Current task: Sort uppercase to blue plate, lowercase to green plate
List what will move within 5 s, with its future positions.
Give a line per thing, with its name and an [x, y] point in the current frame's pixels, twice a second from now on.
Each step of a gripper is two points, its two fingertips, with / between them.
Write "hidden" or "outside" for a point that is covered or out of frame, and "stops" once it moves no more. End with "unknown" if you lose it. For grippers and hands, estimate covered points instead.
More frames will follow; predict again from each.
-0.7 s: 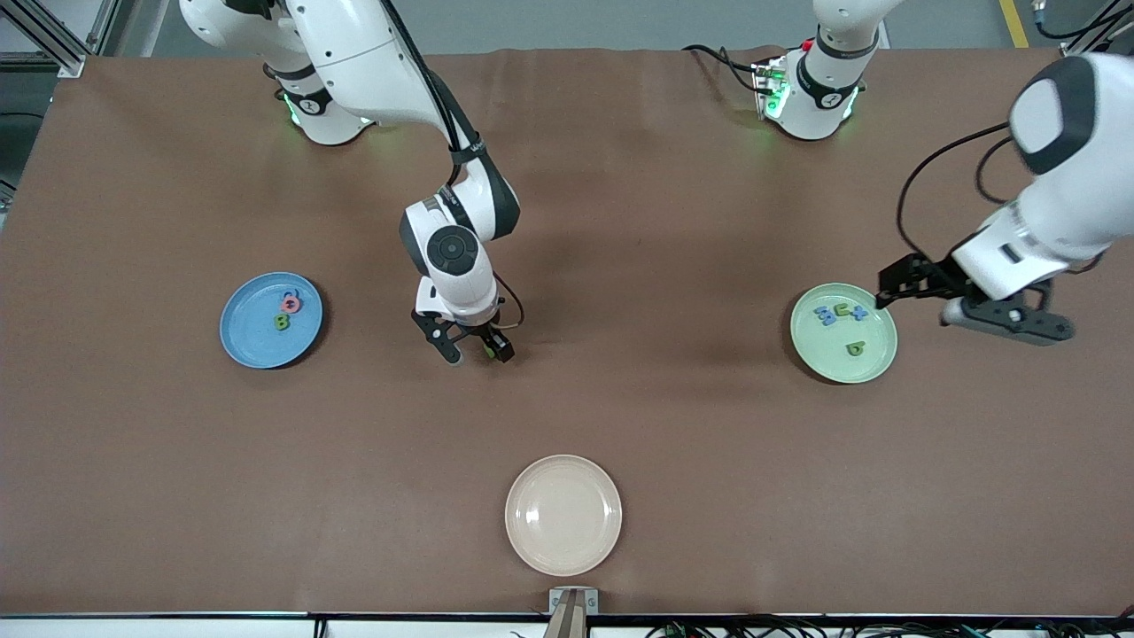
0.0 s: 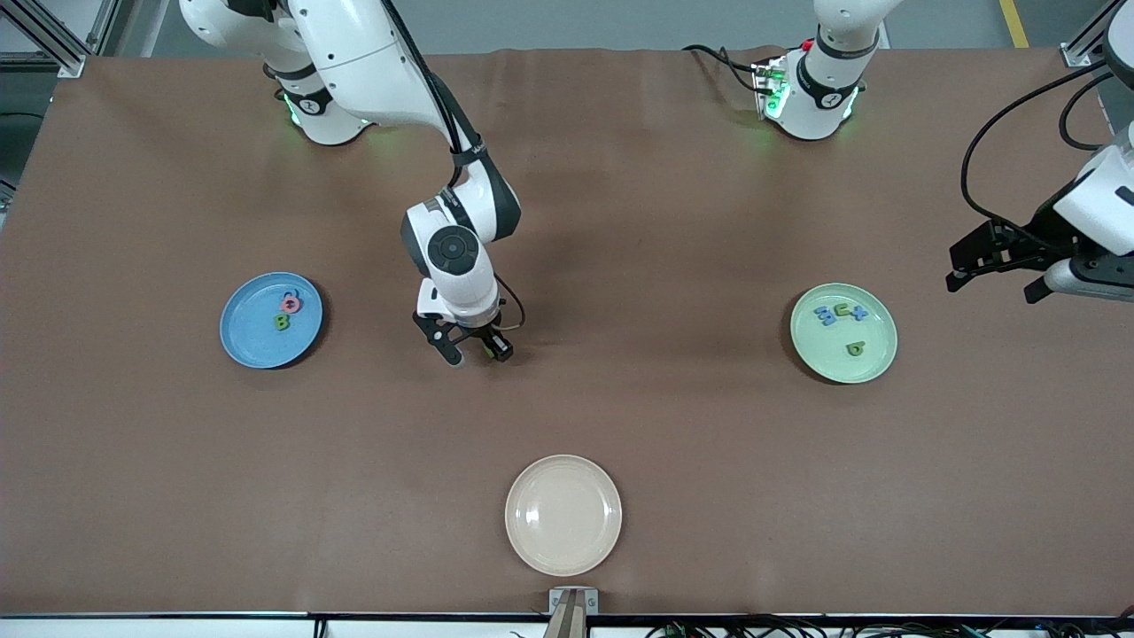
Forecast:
green letter piece: [493, 347] [488, 346] [485, 346] hidden hidden hidden hidden [269, 296] stops
robot's left gripper: [952, 287]/[1024, 297] [974, 289]/[1049, 300] [973, 291]/[1048, 301] [971, 293]/[1045, 303] [966, 295]/[1040, 306] [954, 296]/[1029, 308] stops
robot's right gripper: [482, 333]/[502, 355] [488, 341]/[499, 353] [448, 332]/[460, 342] [339, 307]/[354, 316] [251, 286]/[268, 293] [221, 275]/[238, 281] [235, 284]/[253, 291] [225, 281]/[268, 297] [220, 284]/[266, 299] [161, 277]/[215, 286] [93, 274]/[158, 282]

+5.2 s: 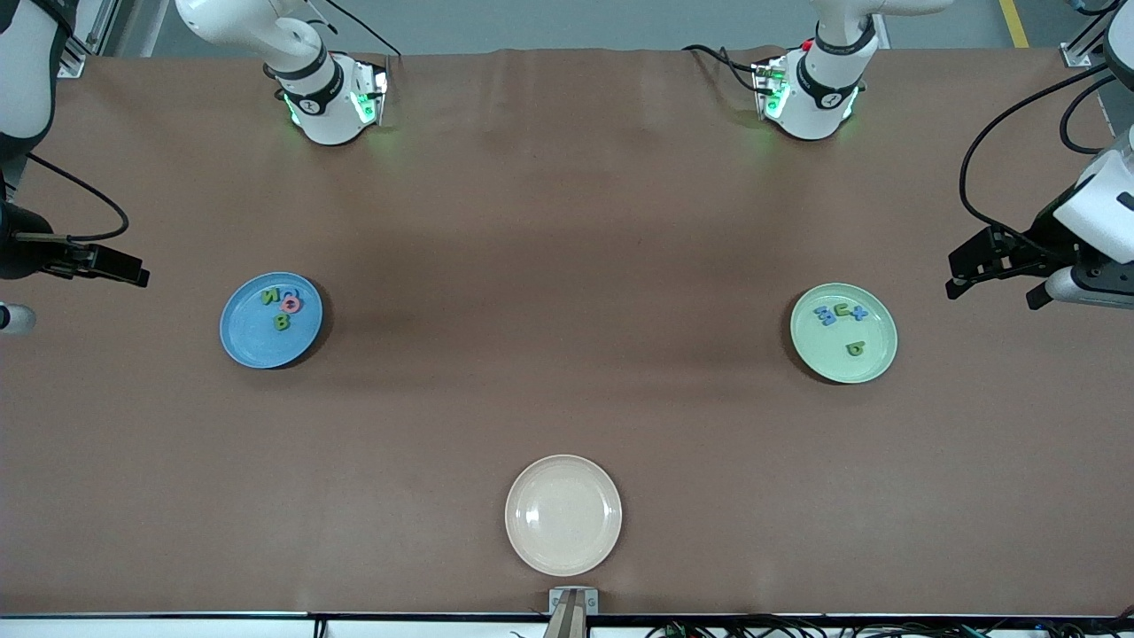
robot's left gripper: [952, 294]/[1026, 303] [953, 294]/[1027, 303] [953, 294]/[1027, 303] [953, 294]/[1027, 303] [955, 294]/[1029, 303] [955, 294]/[1028, 303] [954, 294]/[1028, 303] [953, 284]/[1027, 293] [965, 258]/[1040, 267] [972, 254]/[1049, 262] [976, 254]/[1055, 262]
robot's right gripper: [79, 274]/[146, 281] [105, 269]/[170, 274] [118, 273]/[184, 275] [78, 266]/[146, 266] [62, 228]/[131, 226] [63, 208]/[134, 204] [63, 192]/[134, 188] [74, 191]/[145, 186] [70, 191]/[142, 186] stops

